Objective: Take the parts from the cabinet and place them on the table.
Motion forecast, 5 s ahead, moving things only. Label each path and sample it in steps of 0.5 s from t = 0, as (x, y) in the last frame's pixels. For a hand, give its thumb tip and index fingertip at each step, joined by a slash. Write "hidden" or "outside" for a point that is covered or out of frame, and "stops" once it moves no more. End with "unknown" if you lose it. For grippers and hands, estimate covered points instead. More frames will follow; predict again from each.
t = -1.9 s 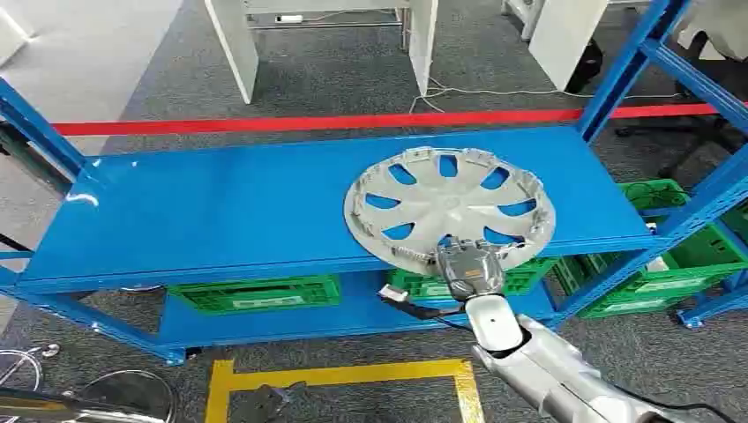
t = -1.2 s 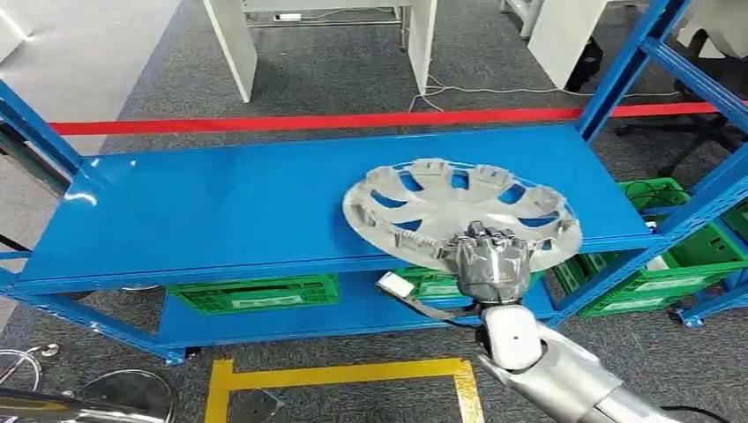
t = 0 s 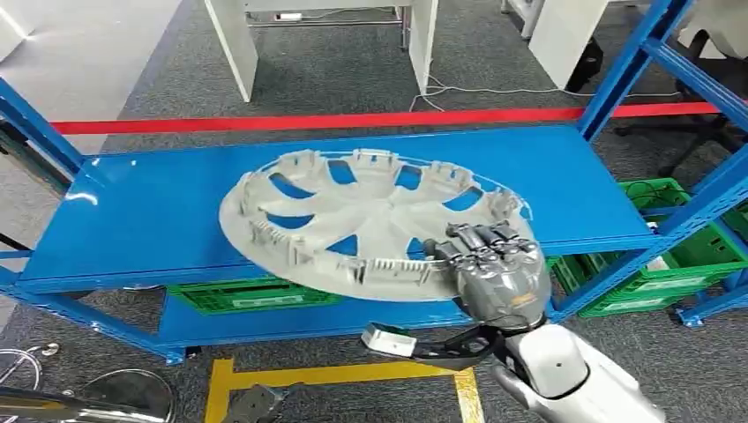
gray plastic wheel cover: (376, 226) (381, 225) (386, 224) (403, 225) (428, 233) (483, 235) (493, 234) (492, 235) (484, 236) (481, 236) (471, 238)
right robot hand: (429, 245)/(451, 229) (443, 248)/(467, 234) (456, 251)/(482, 240) (489, 259)/(519, 250) (529, 273)/(565, 266) (586, 284)/(624, 279) (600, 285)/(639, 282) (601, 287)/(641, 284) (595, 287)/(635, 284) (592, 289)/(632, 285) (580, 287)/(619, 283)
left robot hand: (307, 415)/(288, 389) (306, 413)/(288, 386) (304, 412)/(288, 383) (308, 406)/(297, 371) (313, 405)/(304, 367) (300, 411)/(270, 383) (262, 408)/(233, 381) (257, 417)/(231, 388) (267, 421)/(245, 395) (258, 421)/(237, 396) (253, 421)/(233, 400)

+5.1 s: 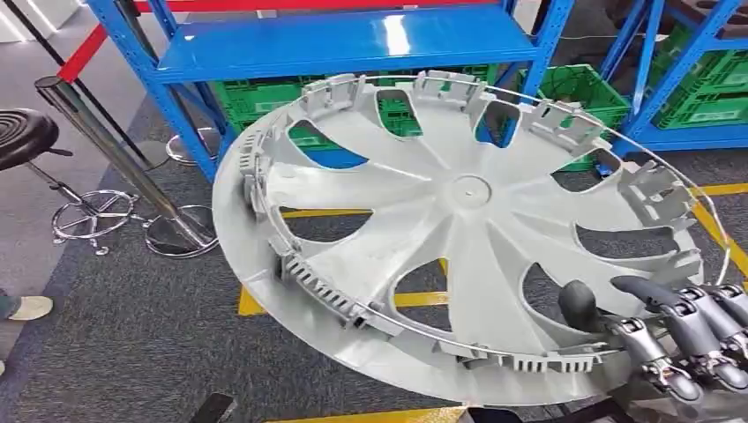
gray plastic wheel cover: (467, 238) (455, 242) (468, 250) (485, 256) (498, 246) (495, 247) (491, 249) (488, 247) stops
right robot hand: (575, 285)/(612, 282) (563, 288)/(600, 282) (573, 298)/(610, 293) (590, 305)/(629, 300) (615, 298)/(658, 294) (609, 300)/(651, 296) (603, 302)/(644, 299) (597, 298)/(637, 294) (591, 293)/(629, 289) (587, 289)/(623, 284) (587, 289)/(622, 285)
left robot hand: (254, 421)/(233, 402) (256, 421)/(236, 400) (270, 421)/(251, 397) (277, 421)/(258, 393) (251, 421)/(231, 386) (262, 400)/(233, 353) (289, 396)/(261, 340) (286, 404)/(261, 362) (275, 415)/(252, 390) (261, 421)/(240, 412) (236, 421)/(214, 407)

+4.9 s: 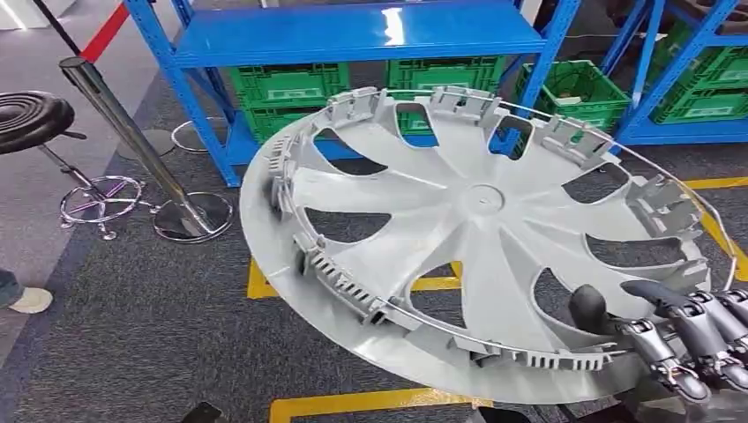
gray plastic wheel cover: (483, 244) (487, 243) (488, 244) (489, 243) (483, 243) (480, 247) (478, 249) (477, 249) (475, 253) (479, 255) (495, 260)
right robot hand: (587, 290)/(622, 285) (588, 287)/(624, 283) (586, 286)/(621, 283) (586, 285)/(620, 282) (583, 286)/(618, 282) (577, 288)/(612, 282) (574, 289)/(608, 283) (573, 291)/(606, 284) (572, 293)/(605, 287) (573, 294)/(606, 288) (588, 301)/(622, 295)
left robot hand: (240, 421)/(217, 411) (222, 421)/(199, 391) (223, 420)/(205, 383) (223, 416)/(210, 377) (229, 414)/(213, 373) (235, 416)/(216, 374) (239, 416)/(219, 374) (242, 414)/(222, 374) (243, 412)/(222, 371) (243, 411)/(222, 370) (239, 400)/(215, 363)

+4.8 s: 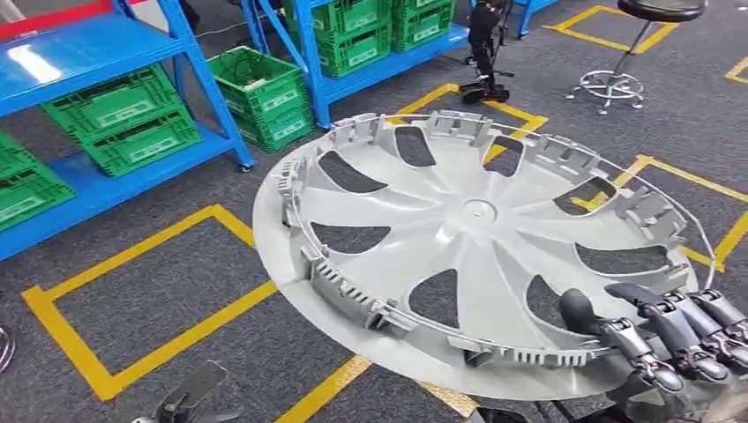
gray plastic wheel cover: (482, 256) (516, 267) (537, 273) (540, 272) (539, 270) (532, 267) stops
right robot hand: (574, 294)/(607, 289) (610, 310)/(646, 305) (634, 319)/(673, 316) (640, 319)/(681, 316) (642, 317)/(684, 315) (637, 314)/(678, 311) (633, 310)/(672, 307) stops
left robot hand: (243, 410)/(222, 370) (234, 385)/(205, 351) (229, 369)/(200, 339) (233, 370)/(212, 338) (233, 374)/(218, 339) (227, 382)/(213, 346) (225, 388)/(210, 352) stops

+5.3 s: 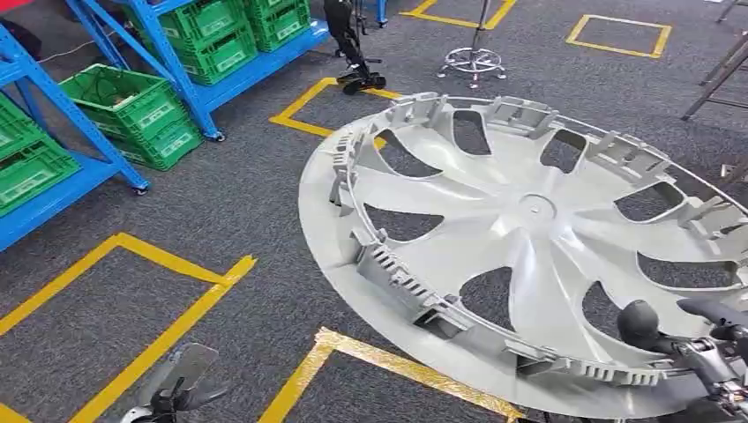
gray plastic wheel cover: (536, 258) (531, 261) (528, 262) (526, 261) (524, 261) (517, 258) (473, 252) (454, 251) (451, 253) stops
right robot hand: (638, 305)/(679, 303) (632, 306)/(672, 304) (632, 308)/(672, 306) (632, 307)/(672, 304) (632, 306)/(672, 302) (625, 303)/(665, 300) (582, 293)/(618, 289) (561, 289)/(596, 284) (555, 291)/(589, 285) stops
left robot hand: (228, 388)/(215, 353) (229, 388)/(215, 353) (231, 388)/(219, 352) (231, 394)/(206, 356) (231, 400)/(194, 361) (229, 404)/(186, 365) (212, 414)/(188, 372) (204, 419)/(186, 376) stops

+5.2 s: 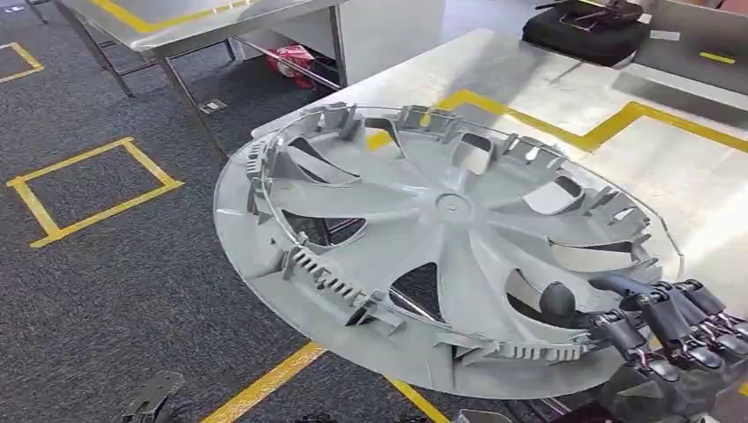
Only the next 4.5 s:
gray plastic wheel cover: (449, 250) (445, 251) (443, 251) (442, 251) (442, 250) (439, 252) (438, 252) (437, 250) (431, 250) (425, 250)

